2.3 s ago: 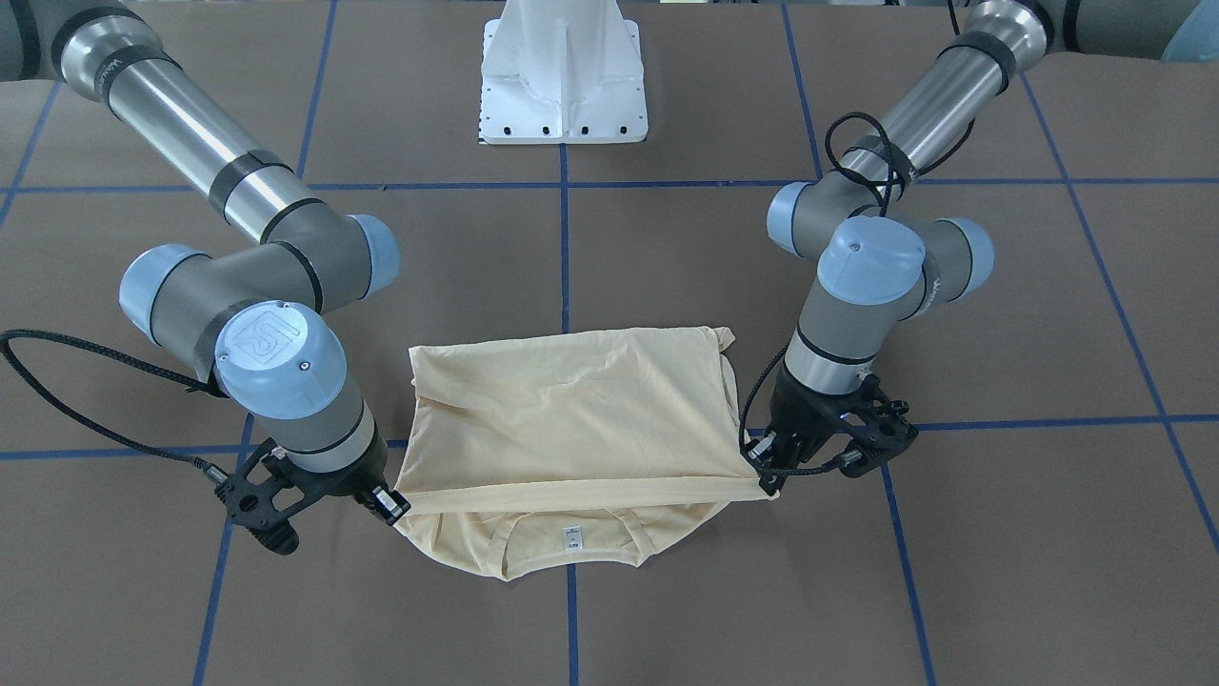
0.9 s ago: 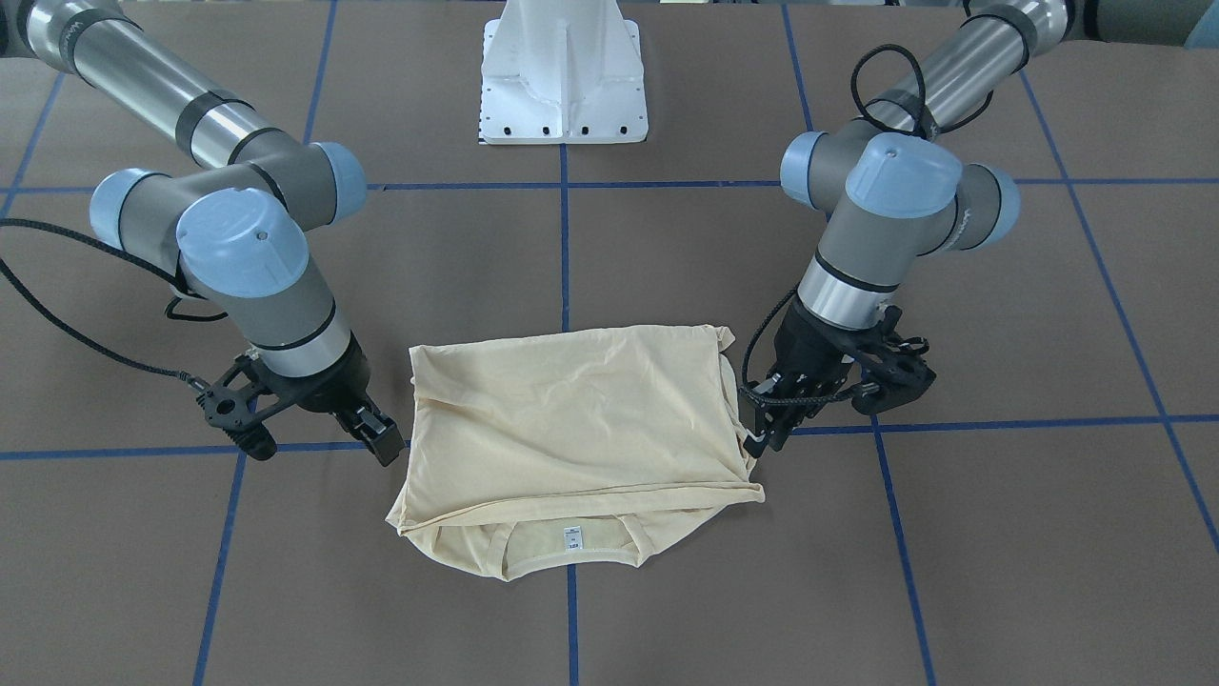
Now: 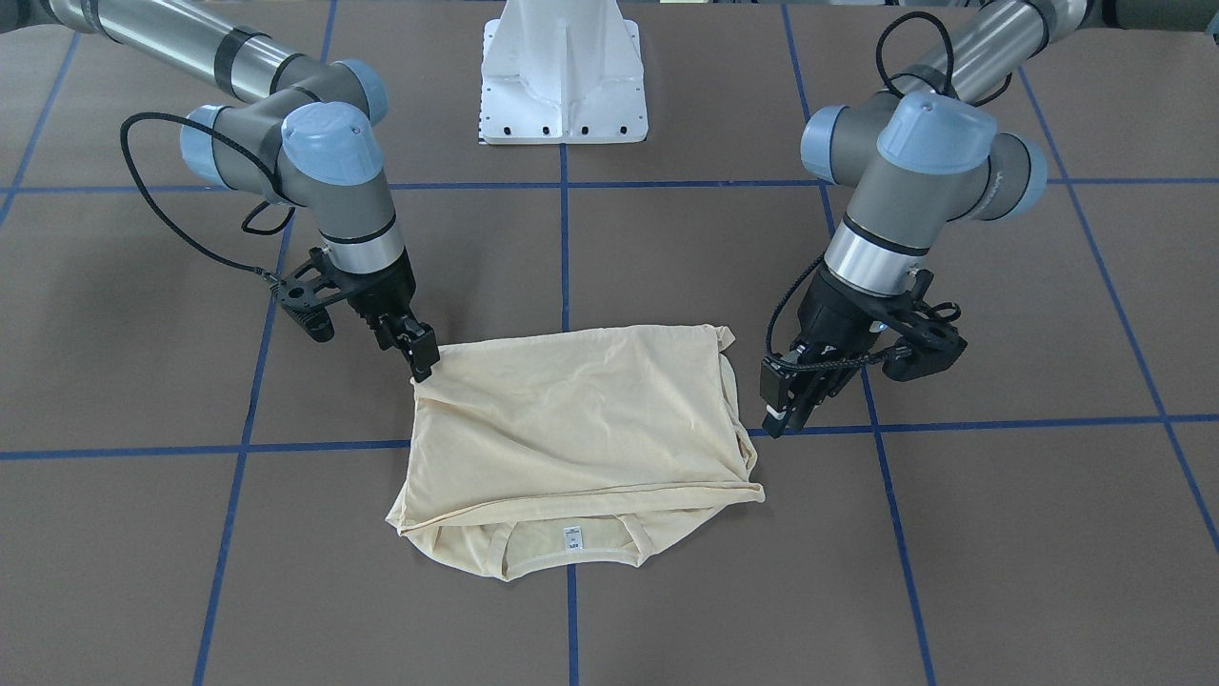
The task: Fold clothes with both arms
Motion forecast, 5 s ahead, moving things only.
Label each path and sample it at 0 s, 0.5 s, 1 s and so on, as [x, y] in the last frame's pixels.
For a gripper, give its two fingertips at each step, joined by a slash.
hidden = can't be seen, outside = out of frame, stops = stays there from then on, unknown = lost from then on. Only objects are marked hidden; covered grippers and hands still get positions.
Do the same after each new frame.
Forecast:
cream T-shirt: [571, 442] [571, 442] [571, 442] [571, 442] [571, 442] [571, 442] [570, 440] [550, 403] [530, 366] [512, 333] [512, 333]
robot's left gripper: [790, 428]/[770, 433] [794, 426]/[774, 432] [799, 425]/[779, 431] [806, 428]/[786, 434] [813, 431]/[792, 438] [821, 432]/[801, 439] [817, 428]/[797, 434] [815, 418]/[795, 424] [786, 382]/[765, 386] [742, 343]/[718, 348] [710, 308]/[682, 314]
robot's right gripper: [422, 378]/[390, 349] [429, 350]/[398, 323] [432, 350]/[404, 326] [430, 354]/[409, 336] [435, 361]/[414, 342] [428, 358]/[426, 356] [428, 332]/[427, 331] [445, 228]/[445, 227] [456, 158]/[449, 152] [459, 165]/[423, 134] [414, 245]/[375, 211]

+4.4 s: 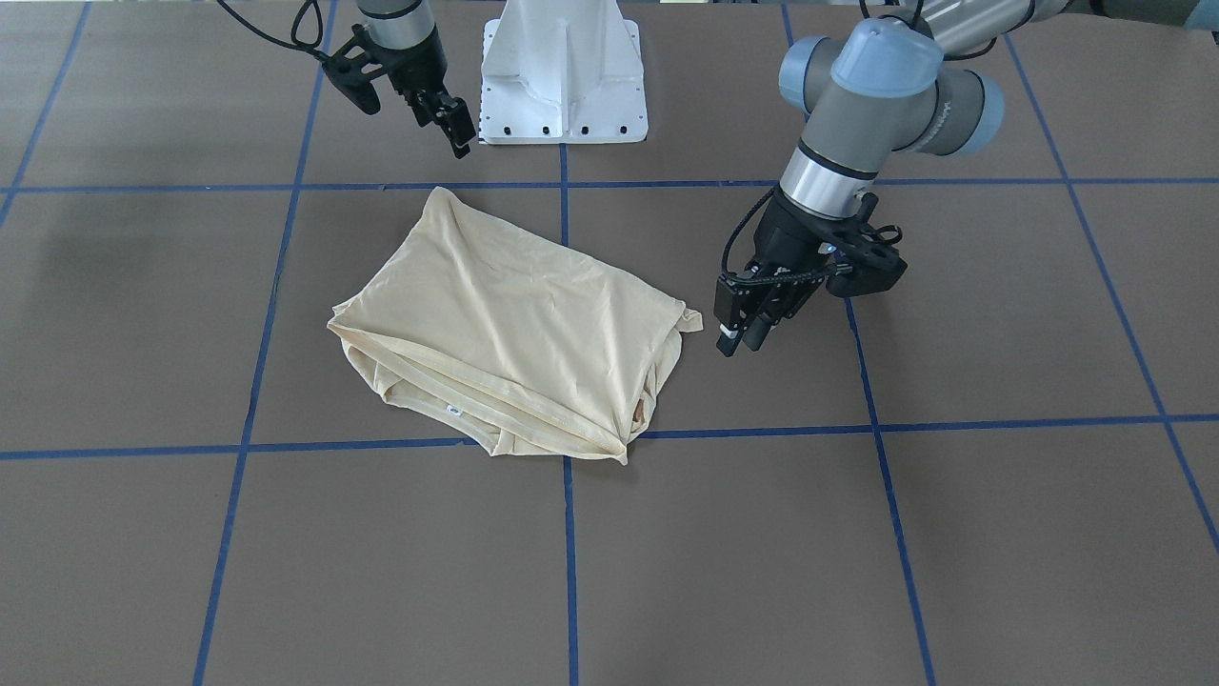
cream T-shirt: [512, 333] [512, 333] [512, 333] [512, 333] [512, 333] [537, 351] [572, 375] [596, 394] [605, 408] [613, 419] [613, 419]
robot's left gripper: [748, 350]/[725, 354] [712, 310]/[684, 316] [703, 307]/[678, 313] [695, 307]/[672, 312] [684, 306]/[670, 309] [681, 311]/[680, 311] [740, 381]/[739, 381] [759, 506]/[759, 506] [770, 536]/[747, 539] [803, 476]/[774, 478] [813, 451]/[785, 453]
robot's right gripper: [462, 156]/[429, 129] [418, 236]/[380, 202] [406, 267]/[366, 232] [404, 272]/[365, 236] [404, 273]/[365, 237] [402, 274]/[363, 237] [399, 276]/[360, 239] [386, 288]/[349, 250] [417, 310]/[378, 272] [486, 324]/[445, 291] [523, 305]/[480, 277]

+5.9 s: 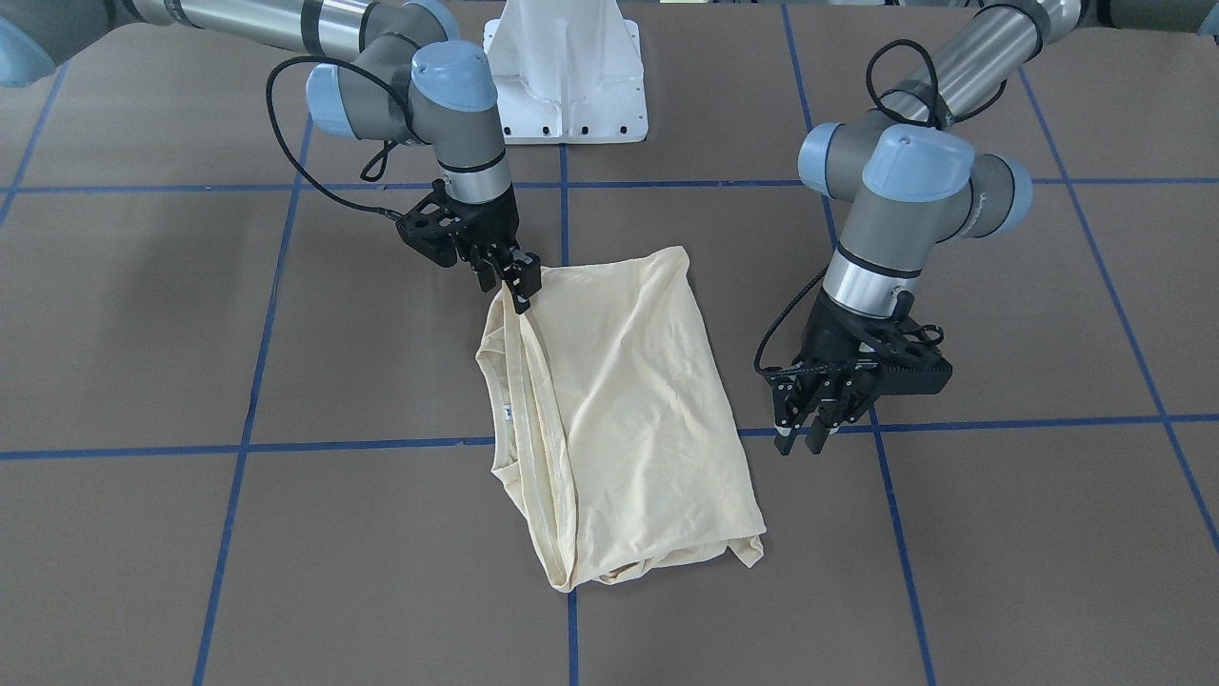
cream T-shirt: [613, 419] [613, 419] [613, 419] [613, 419] [613, 419] [602, 405] [577, 370] [573, 367] [570, 364] [567, 360] [565, 355]
robot's left gripper: [810, 450]/[781, 451] [809, 450]/[780, 451] [808, 448]/[779, 449] [807, 446]/[778, 447] [804, 442]/[775, 443] [780, 392]/[755, 396] [702, 295]/[685, 302] [671, 240]/[654, 248] [652, 221]/[635, 228] [646, 216]/[632, 221] [636, 218]/[636, 219]
robot's right gripper: [522, 311]/[490, 290] [527, 310]/[496, 289] [525, 313]/[495, 291] [523, 314]/[505, 300] [514, 304]/[513, 304] [492, 279]/[492, 278] [489, 235]/[488, 234] [477, 230]/[476, 229] stops

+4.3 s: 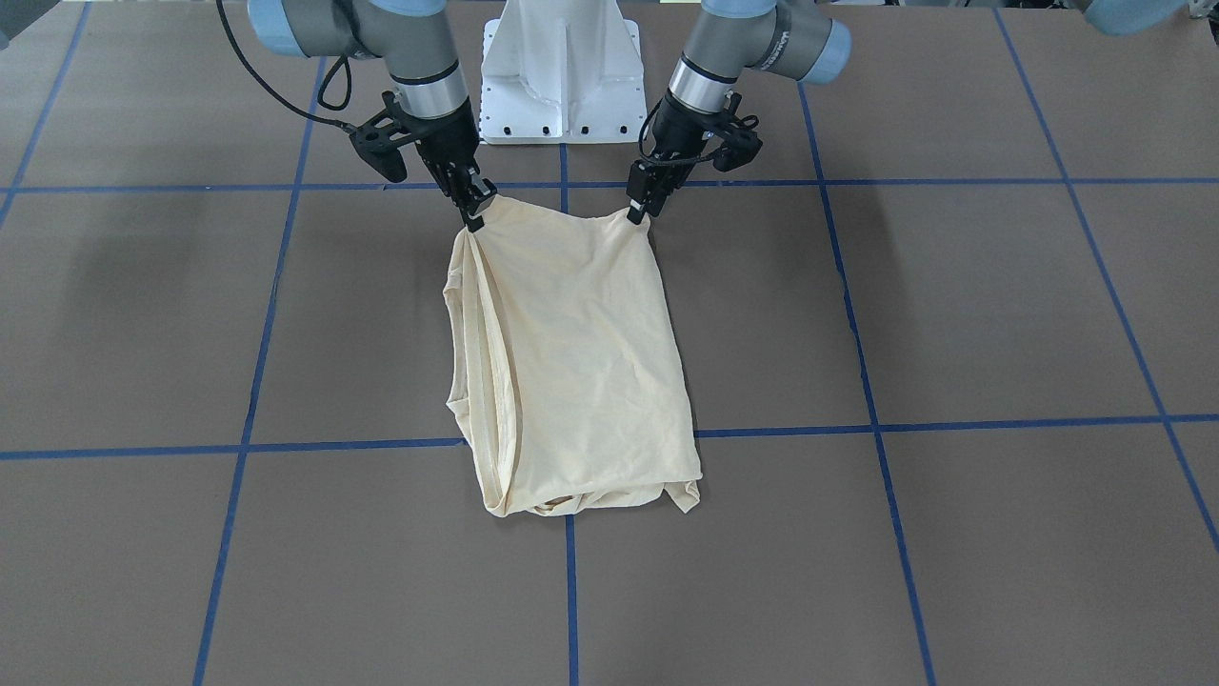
cream T-shirt: [568, 362] [566, 357] [564, 352] [557, 334] [549, 310] [541, 295] [545, 332] [547, 340] stops
robot's left gripper: [649, 217]/[632, 224] [641, 217]/[633, 220] [636, 211]/[635, 212] [635, 152]/[635, 152] [629, 125]/[628, 125] [629, 201]/[628, 201] [651, 281]/[650, 281] [656, 346]/[655, 346] [705, 418]/[681, 431] [716, 421]/[688, 433] [745, 397]/[724, 403]
robot's right gripper: [476, 229]/[475, 229] [475, 230]/[475, 229] [474, 227]/[473, 227] [457, 179]/[456, 179] [449, 143]/[449, 142] [440, 224]/[439, 223] [447, 292]/[447, 291] [458, 349]/[457, 348] [474, 440]/[462, 416] [494, 447]/[461, 390] [525, 383]/[501, 354]

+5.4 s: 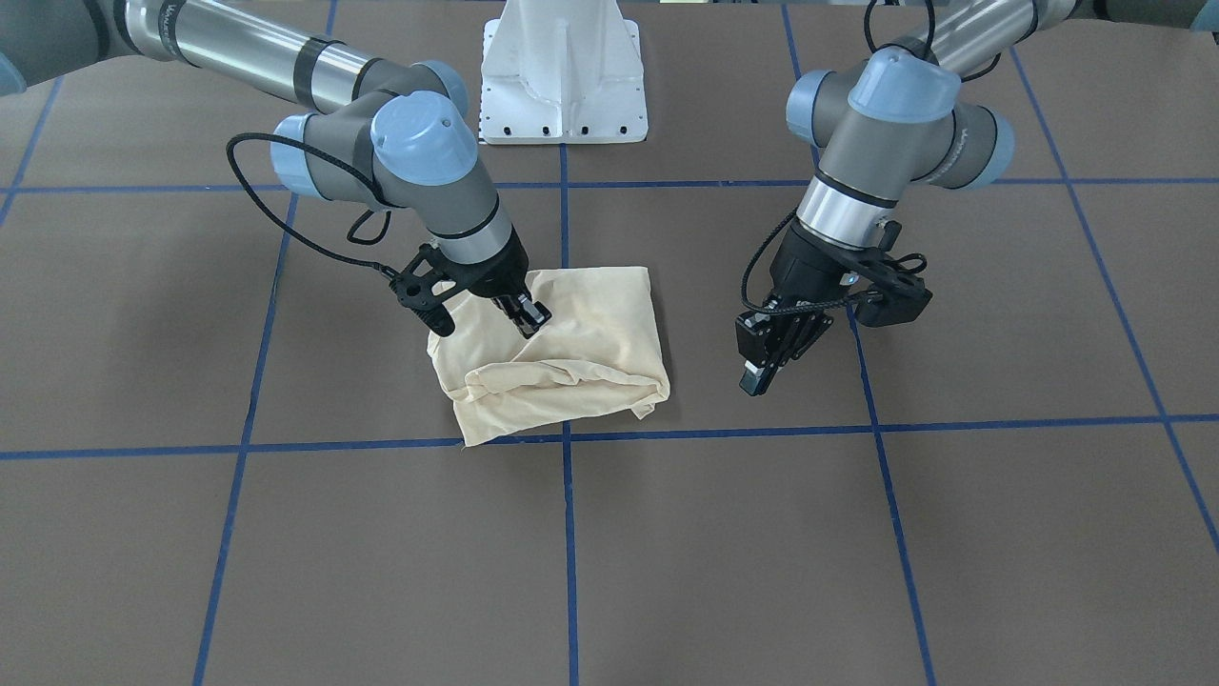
robot's left gripper: [753, 392]/[748, 393] [759, 393]/[753, 395] [768, 394]/[761, 395] [816, 378]/[806, 378] [969, 349]/[950, 345] [1155, 325]/[1113, 313] outside outside outside outside outside
robot's right gripper: [530, 334]/[530, 334] [523, 393]/[523, 393] [468, 467]/[468, 467] [316, 472]/[316, 472] [90, 436]/[89, 436] outside outside outside outside outside outside

